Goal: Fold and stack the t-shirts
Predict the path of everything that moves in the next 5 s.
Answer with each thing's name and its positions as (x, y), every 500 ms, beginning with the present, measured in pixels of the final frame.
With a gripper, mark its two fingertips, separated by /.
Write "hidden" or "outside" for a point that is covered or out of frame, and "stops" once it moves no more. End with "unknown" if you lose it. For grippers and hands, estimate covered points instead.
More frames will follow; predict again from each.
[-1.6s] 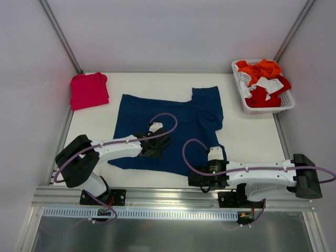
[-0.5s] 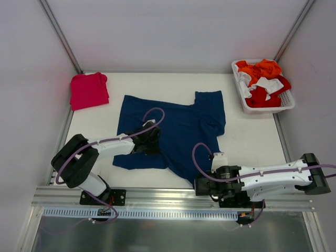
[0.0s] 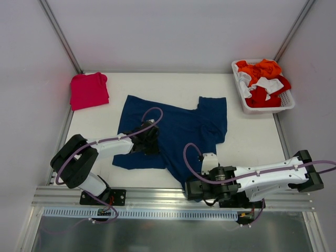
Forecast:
navy blue t-shirt: (174, 142) (173, 143) (173, 144) (173, 144) (173, 144) (173, 144) (172, 142) (170, 137) stops
robot's left gripper: (158, 153)/(158, 152) (154, 156)/(154, 156) (146, 138)/(164, 138) (138, 128)/(155, 125) (136, 114)/(151, 109) (139, 108)/(154, 103) (140, 108)/(153, 102) (138, 102)/(150, 95) (134, 102)/(147, 96) (139, 100)/(152, 95) (143, 105)/(144, 104)
robot's right gripper: (206, 191)/(206, 191) (203, 194)/(218, 193) (206, 159)/(206, 159) (209, 135)/(209, 135) (195, 120)/(195, 120) (205, 118)/(205, 118) (203, 115)/(203, 115) (204, 103)/(204, 103) (208, 104)/(209, 105) (219, 103)/(219, 103) (217, 114)/(217, 114)

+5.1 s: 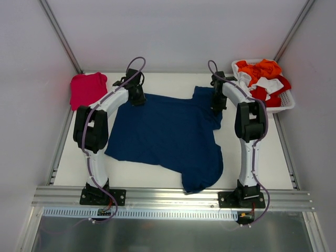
robot's left gripper: (143, 104)/(144, 104) (143, 107)/(144, 106) (143, 105)/(143, 105) (142, 104)/(143, 104) (130, 105)/(146, 101) (129, 97)/(145, 92) (127, 96)/(140, 89) (128, 105)/(141, 97) (126, 102)/(140, 94) (135, 88)/(147, 82) (132, 94)/(143, 87)
robot's right gripper: (216, 115)/(216, 115) (213, 107)/(213, 107) (222, 103)/(222, 103) (225, 98)/(225, 98) (215, 99)/(216, 99) (210, 78)/(219, 80) (201, 86)/(209, 90) (201, 97)/(209, 100) (200, 94)/(209, 96) (198, 98)/(207, 101) (199, 91)/(209, 94)

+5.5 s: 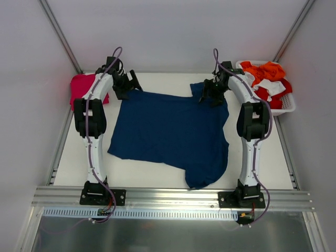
robot's left gripper: (131, 99)/(144, 90) (128, 83)/(146, 79) (125, 94)/(142, 93) (119, 97)/(136, 96) (122, 97)/(137, 96) (124, 101)/(139, 100) (122, 99)/(139, 98) (122, 91)/(139, 90) (129, 97)/(144, 96) (129, 98)/(141, 97) (133, 96)/(133, 96)
robot's right gripper: (200, 103)/(210, 107) (203, 79)/(216, 80) (205, 84)/(219, 84) (211, 95)/(225, 97) (209, 100)/(223, 102) (205, 107)/(218, 107) (205, 105)/(218, 105) (202, 95)/(216, 96) (200, 102)/(213, 103) (203, 103)/(210, 103) (204, 103)/(210, 104)

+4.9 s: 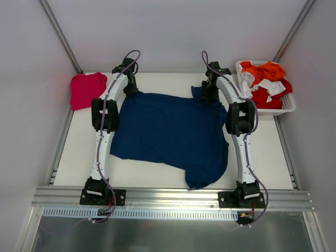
navy blue t-shirt: (173, 133) (173, 133) (173, 134) (173, 138) (173, 144) (173, 147) stops
robot's left gripper: (133, 96)/(134, 96) (132, 96)/(133, 96) (130, 96)/(130, 95) (130, 100)/(130, 100) (125, 110)/(126, 110) (124, 120)/(124, 120) (117, 120)/(135, 119) (122, 121)/(140, 121) (126, 137)/(144, 139) (148, 148)/(148, 148) (154, 155)/(155, 156)
robot's right gripper: (203, 103)/(210, 104) (207, 104)/(207, 104) (214, 100)/(214, 100) (215, 108)/(215, 108) (213, 119)/(213, 119) (212, 137)/(212, 137) (201, 137)/(219, 134) (199, 140)/(217, 137) (196, 160)/(214, 157) (211, 178)/(211, 178) (191, 190)/(203, 187)

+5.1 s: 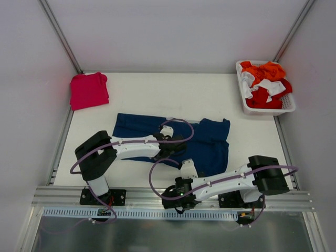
navy blue t-shirt: (173, 146) (173, 147) (173, 148) (174, 150) (174, 152) (175, 154) (175, 154) (175, 154) (174, 149) stops
robot's left gripper: (155, 156)/(155, 156) (155, 157)/(155, 157) (149, 155)/(151, 155) (149, 156)/(150, 156) (148, 157)/(150, 157) (152, 154)/(153, 154) (153, 152)/(154, 152) (140, 149)/(141, 149) (145, 138)/(145, 138) (148, 135)/(148, 135) (143, 143)/(144, 143)
robot's right gripper: (190, 192)/(204, 188) (194, 189)/(208, 187) (194, 181)/(198, 180) (202, 183)/(202, 183) (197, 194)/(199, 194) (188, 192)/(195, 191) (215, 169)/(215, 169) (203, 161)/(203, 161) (196, 152)/(196, 152) (195, 149)/(195, 149) (198, 154)/(198, 154)

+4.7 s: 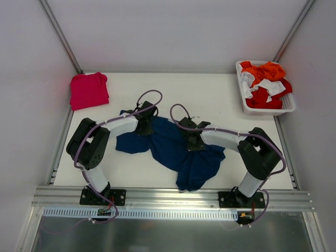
navy blue t-shirt: (174, 148) (174, 150) (173, 152) (173, 152) (173, 152) (172, 150) (171, 142) (175, 137) stops
robot's left gripper: (148, 136)/(148, 136) (142, 144)/(143, 144) (138, 143)/(139, 143) (140, 123)/(143, 123) (137, 124)/(138, 124) (138, 127)/(138, 127) (137, 123)/(138, 123) (136, 124)/(137, 123) (126, 114)/(139, 111) (130, 142)/(140, 141) (130, 150)/(139, 150)
robot's right gripper: (195, 150)/(195, 150) (199, 156)/(199, 156) (200, 155)/(200, 155) (207, 137)/(207, 137) (206, 140)/(206, 140) (201, 135)/(201, 135) (202, 122)/(202, 122) (213, 115)/(213, 115) (208, 107)/(218, 107) (210, 154)/(217, 153) (211, 167)/(219, 166)

